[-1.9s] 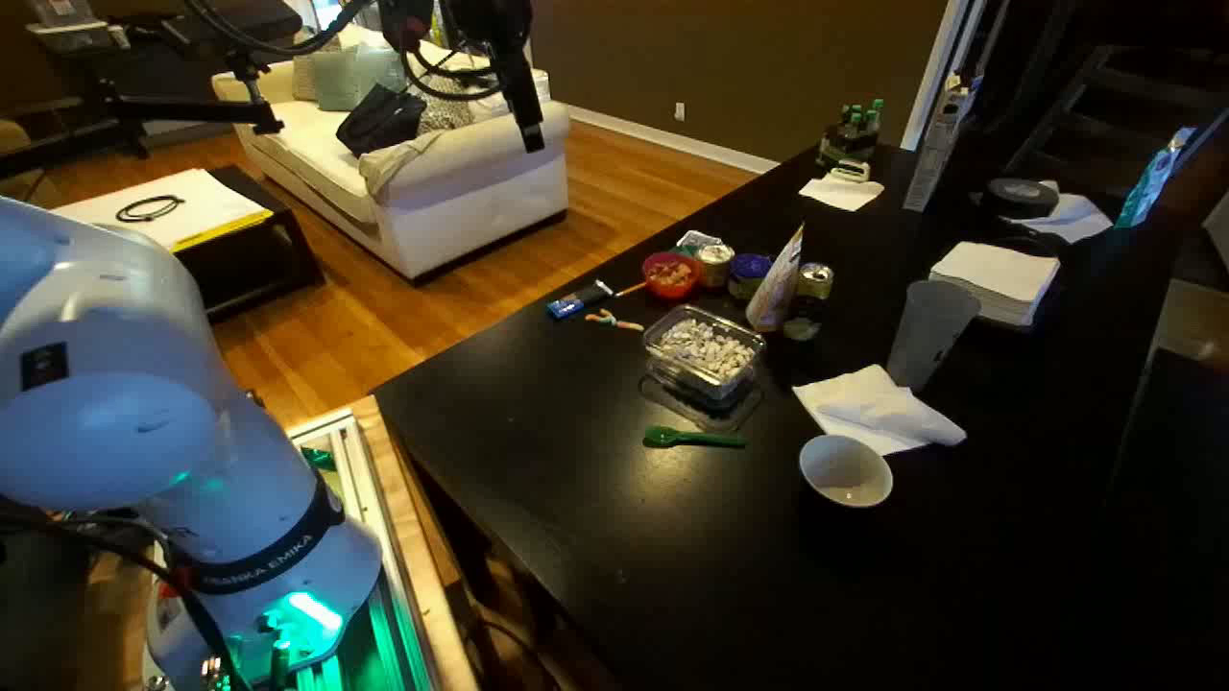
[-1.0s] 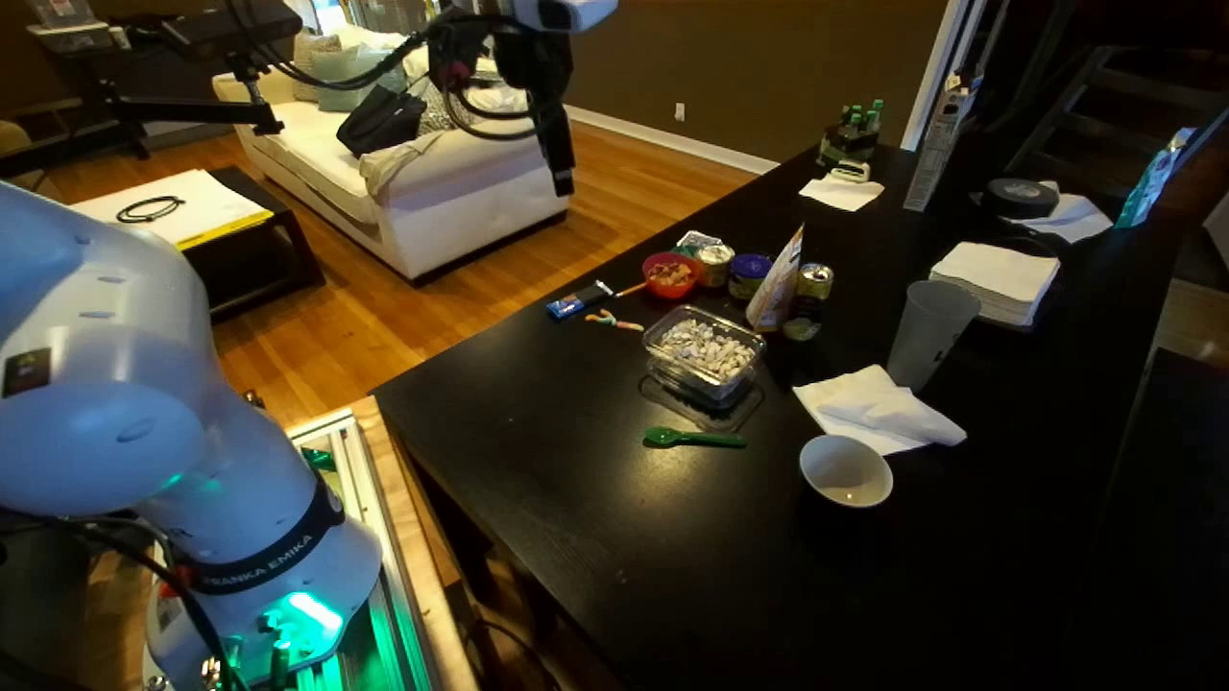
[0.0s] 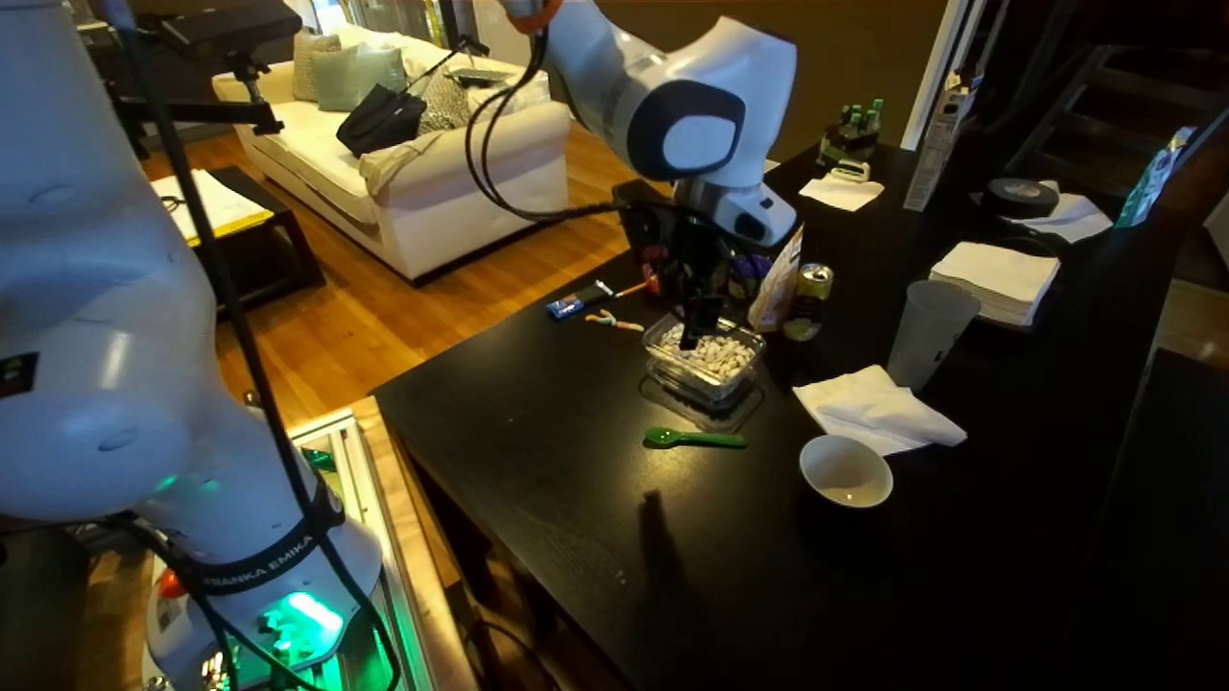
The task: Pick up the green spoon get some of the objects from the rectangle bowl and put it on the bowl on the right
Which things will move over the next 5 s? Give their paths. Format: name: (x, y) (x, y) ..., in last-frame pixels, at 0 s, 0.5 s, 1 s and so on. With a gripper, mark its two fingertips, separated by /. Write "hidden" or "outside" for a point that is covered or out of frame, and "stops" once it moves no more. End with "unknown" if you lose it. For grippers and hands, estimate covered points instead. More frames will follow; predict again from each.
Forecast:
green plastic spoon: (693, 440) (693, 440) (693, 440) (693, 440) (693, 440) (693, 440) (694, 438) (699, 427) (693, 367) (679, 323) (691, 331)
gripper: (688, 348)/(671, 307) (699, 394)/(684, 350) (694, 404)/(684, 360) (679, 432)/(677, 389) (684, 440)/(685, 398) (698, 448)/(699, 415) (694, 450)/(695, 433) (693, 435)/(694, 428) (690, 364)/(689, 356) (674, 328)/(674, 320) (685, 325)/(685, 317)

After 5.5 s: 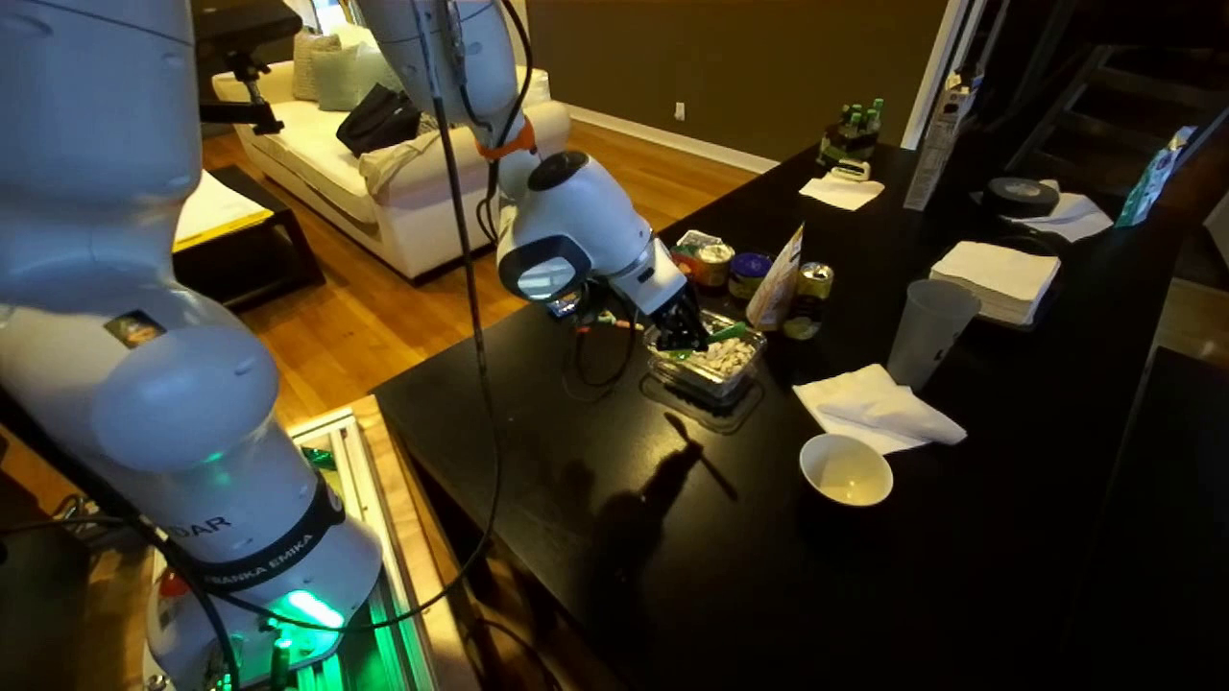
green plastic spoon: (705, 342) (705, 324) (722, 327) (740, 332) (745, 346) (731, 346) (721, 345) (715, 347) (709, 347) (704, 346) (700, 342)
rectangular glass container of cereal: (703, 355) (703, 355) (703, 355) (703, 355) (701, 355) (701, 355) (693, 354) (687, 352) stops
spoonful of pale cereal pieces: (703, 355) (703, 355) (703, 355) (703, 355) (706, 360) (699, 359) (689, 357) (680, 356) (672, 352) (667, 347) (664, 339)
gripper: (702, 347)/(704, 339) (703, 325)/(706, 317) (730, 334)/(733, 326) (743, 332)/(745, 325) (748, 346)/(750, 339) (730, 348)/(731, 342) (722, 347)/(724, 341) (717, 349)/(718, 343) (712, 350)/(714, 344) stops

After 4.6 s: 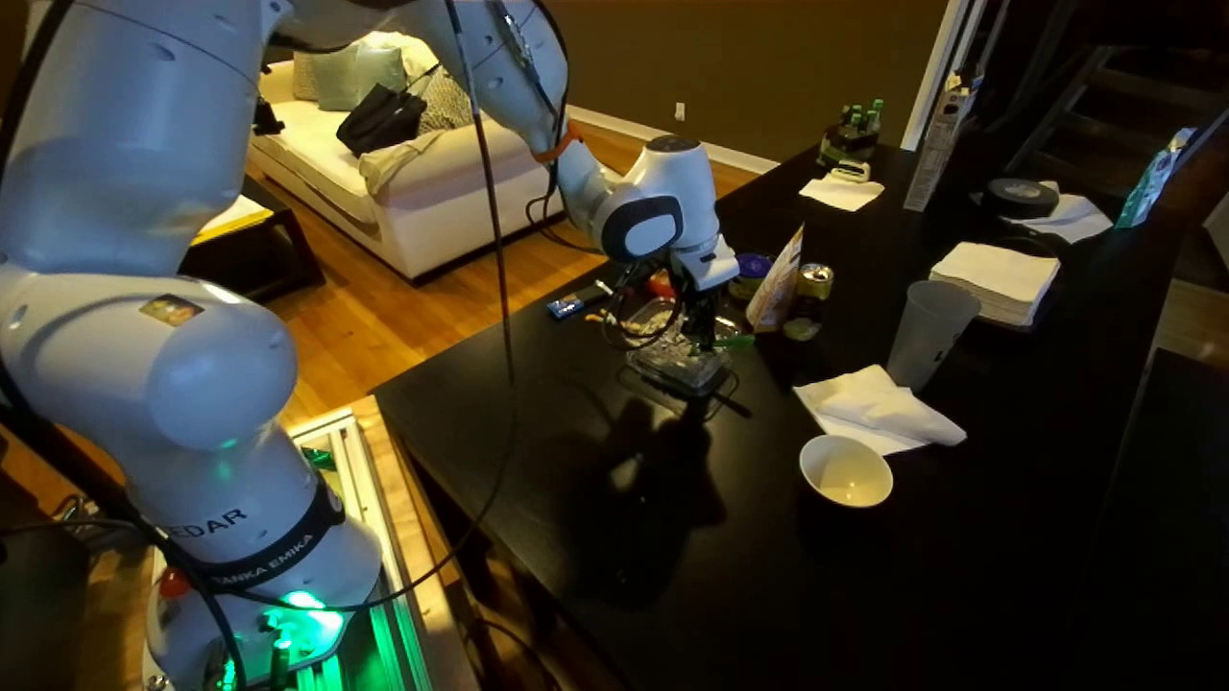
green plastic spoon: (703, 345) (700, 341) (699, 333) (710, 323) (725, 318) (727, 317) (776, 314) (838, 348) (874, 395) (882, 403) (893, 432)
spoonful of pale cereal pieces: (666, 345) (663, 337) (663, 326) (673, 313) (689, 308) (690, 307) (741, 304) (802, 334) (832, 374) (838, 382) (849, 407)
gripper: (707, 348)/(710, 342) (704, 346)/(707, 340) (702, 341)/(705, 336) (706, 328)/(710, 322) (719, 322)/(722, 317) (719, 323)/(722, 318) (761, 316)/(764, 310) (838, 352)/(844, 347) (864, 400)/(870, 395) (872, 407)/(877, 401) (882, 436)/(888, 431)

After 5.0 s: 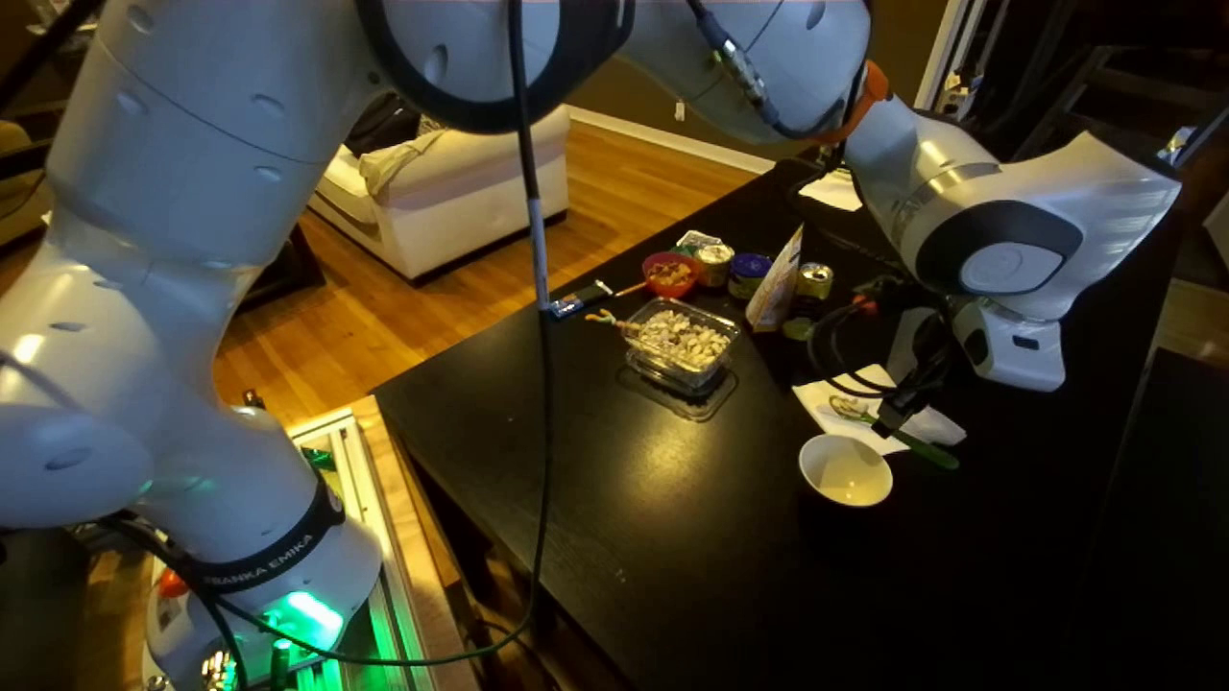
green plastic spoon: (893, 432) (913, 472) (922, 495) (919, 498) (919, 483) (926, 460) (897, 422) (855, 420) (808, 411) (754, 398) (721, 420)
spoonful of pale cereal pieces: (849, 407) (867, 446) (874, 470) (871, 480) (854, 486) (845, 491) stops
gripper: (882, 436)/(888, 431) (900, 478)/(908, 473) (909, 504)/(918, 501) (907, 509)/(916, 505) (907, 485)/(916, 480) (920, 464)/(929, 458) (893, 426)/(900, 420) (846, 429)/(849, 422) (804, 420)/(805, 414) (752, 405)/(749, 399) (719, 428)/(715, 422)

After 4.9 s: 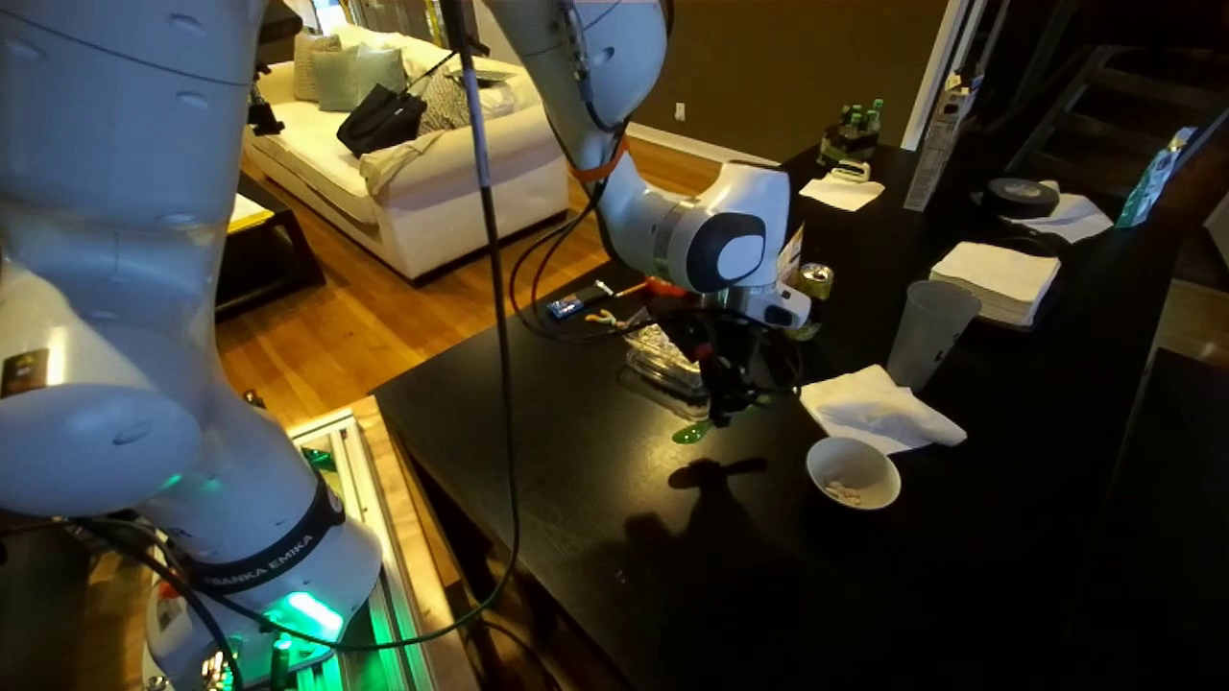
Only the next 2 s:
green plastic spoon: (722, 418) (712, 433) (712, 443) stops
gripper: (722, 425)/(717, 420) (714, 440)/(708, 434) (715, 451)/(710, 445) (727, 426)/(707, 407) (742, 409)/(715, 367)

